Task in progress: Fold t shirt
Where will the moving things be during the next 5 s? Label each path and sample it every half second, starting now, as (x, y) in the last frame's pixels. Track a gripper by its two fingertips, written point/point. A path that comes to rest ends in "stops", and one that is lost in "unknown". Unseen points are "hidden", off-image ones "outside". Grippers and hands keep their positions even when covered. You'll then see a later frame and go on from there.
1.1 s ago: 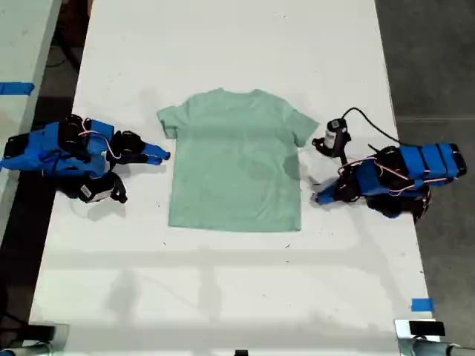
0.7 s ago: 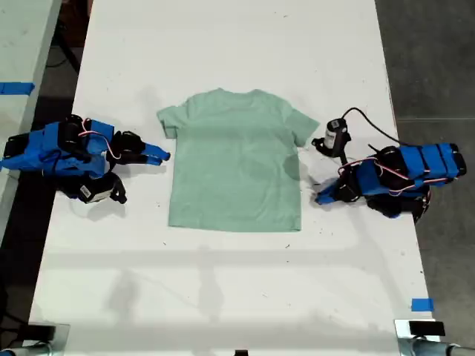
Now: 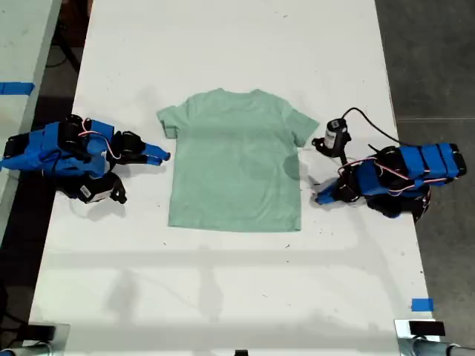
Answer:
robot's right gripper: (321, 197)/(319, 199) (321, 198)/(319, 199) (318, 195)/(317, 195) (318, 148)/(310, 145) (318, 131)/(307, 126) (315, 110)/(305, 104) (311, 119)/(300, 113) (311, 119)/(309, 118) (298, 100)/(297, 99) (258, 115)/(256, 115) (245, 133)/(228, 136)

